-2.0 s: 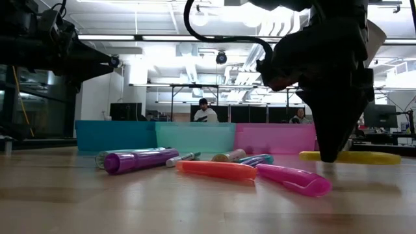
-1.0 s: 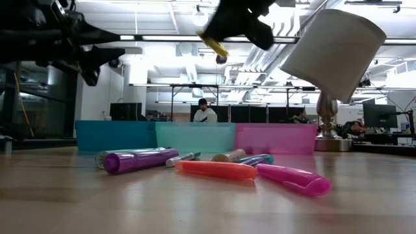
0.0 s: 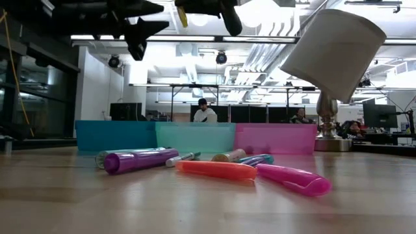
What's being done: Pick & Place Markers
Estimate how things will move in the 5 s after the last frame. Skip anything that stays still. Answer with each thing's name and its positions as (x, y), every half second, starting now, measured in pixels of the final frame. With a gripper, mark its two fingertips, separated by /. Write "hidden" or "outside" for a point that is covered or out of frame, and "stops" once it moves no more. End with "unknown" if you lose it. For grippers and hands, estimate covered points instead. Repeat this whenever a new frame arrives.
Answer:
yellow highlighter: (181, 10) (180, 9) (179, 8) (177, 7) (178, 8) (176, 8) (176, 8) (176, 8) (176, 16) (176, 26) (148, 68)
robot's left gripper: (170, 20)/(165, 7) (169, 15)/(165, 2) (171, 12)/outside (176, 21)/(174, 9) (192, 20)/(190, 8) (191, 14)/(191, 10) (192, 15)/(191, 11) (192, 15)/(191, 11) (191, 13)/(191, 10) (190, 31)/(191, 29) (147, 86)/(148, 84)
robot's right gripper: (176, 1)/(177, 3) (176, 3)/(177, 5) outside/(176, 1) outside outside/(176, 2) outside/(175, 0) outside/(175, 0) outside/(175, 1) outside/(178, 7) outside/(220, 5) (232, 14)/(239, 24)

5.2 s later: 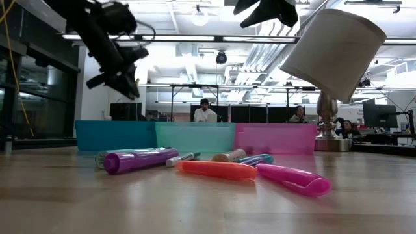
yellow highlighter: (135, 88) (127, 121) (129, 123) hidden hidden hidden hidden hidden hidden hidden hidden
robot's left gripper: (134, 99)/(136, 98) (124, 129)/(127, 128) (125, 130)/(130, 128) (135, 118)/(144, 113) (141, 82)/(149, 75) (142, 45)/(147, 34) (140, 27)/(141, 14) (136, 17)/(133, 2) (121, 3)/outside outside outside
robot's right gripper: (233, 13)/(240, 24) (233, 13)/(239, 24) (233, 11)/(239, 23) (233, 12)/(240, 23) (240, 20)/(247, 31) (252, 21)/(255, 33) (258, 56)/(266, 69) (252, 85)/(272, 96) (247, 88)/(267, 98) (254, 112)/(277, 121) (260, 101)/(286, 115)

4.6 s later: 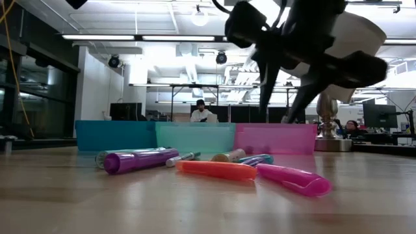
pink highlighter: (294, 179) (294, 179) (294, 179) (295, 179) (298, 178) (300, 178) (314, 174) (317, 173) (318, 168) (319, 159) (311, 131)
robot's right gripper: (259, 112)/(283, 121) (261, 100)/(288, 114) (237, 99)/(271, 120) (272, 128)/(308, 136) (267, 150)/(303, 157) (280, 186)/(314, 186) (312, 187)/(328, 182) (321, 215)/(330, 206) (329, 214)/(330, 211) (314, 181)/(315, 180) (307, 130)/(309, 129)

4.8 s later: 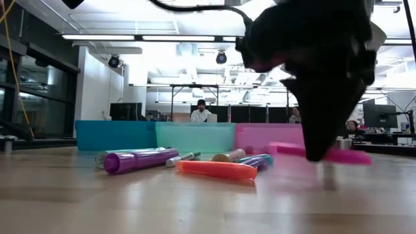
pink highlighter: (320, 153) (297, 98) (274, 43) (268, 30) (265, 32) (253, 37) (243, 32) (210, 12) (199, 7) stops
robot's left gripper: outside outside outside (178, 10)/outside (184, 12)/outside (184, 11)/outside (184, 10)/outside (195, 4)/outside (197, 0)/outside outside outside
robot's right gripper: (312, 158)/(313, 157) (292, 84)/(294, 85) (266, 39)/(268, 41) (272, 32)/(274, 32) (263, 35)/(264, 36) (250, 38)/(252, 39) (239, 34)/(241, 35) (203, 8)/(205, 10) (193, 3)/(195, 5) outside/(192, 2) outside/(194, 5)

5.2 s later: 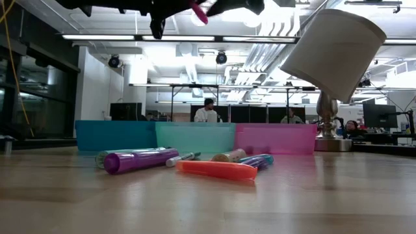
pink highlighter: (197, 9) (168, 62) (138, 104) hidden hidden hidden hidden hidden hidden hidden hidden
robot's left gripper: (197, 2)/(197, 1) (169, 62)/(170, 61) (142, 103)/(143, 102) (135, 125)/(136, 125) (131, 128)/(141, 123) (142, 90)/(149, 82) (143, 20)/(140, 5) outside outside stops
robot's right gripper: (197, 1)/(205, 12) (263, 26)/(272, 32) (276, 28)/(284, 33) (278, 30)/(286, 34) (280, 31)/(288, 34) (279, 31)/(292, 37) (263, 62)/(283, 68) (270, 117)/(297, 120) (261, 144)/(288, 146) (249, 153)/(275, 155) (251, 172)/(279, 175)

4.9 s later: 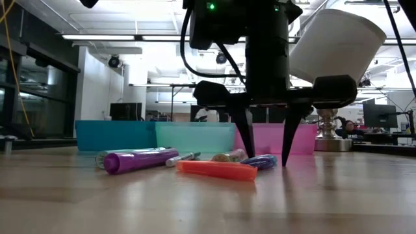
teal highlighter: (261, 160) (268, 160) (276, 161) (281, 161) (284, 161) (287, 161) (292, 161) (297, 160) (294, 159) (293, 157) (292, 155)
dark violet highlighter: (255, 164) (264, 165) (272, 166) (278, 167) stops
robot's right gripper: (251, 170)/(280, 172) (252, 174)/(279, 177) (264, 177)/(281, 178) (272, 176)/(279, 176) (277, 174)/(282, 174) (286, 172)/(290, 171) (287, 169)/(291, 169) (287, 161)/(291, 161) (285, 160)/(289, 159) (283, 157)/(287, 157) (284, 156)/(287, 155)

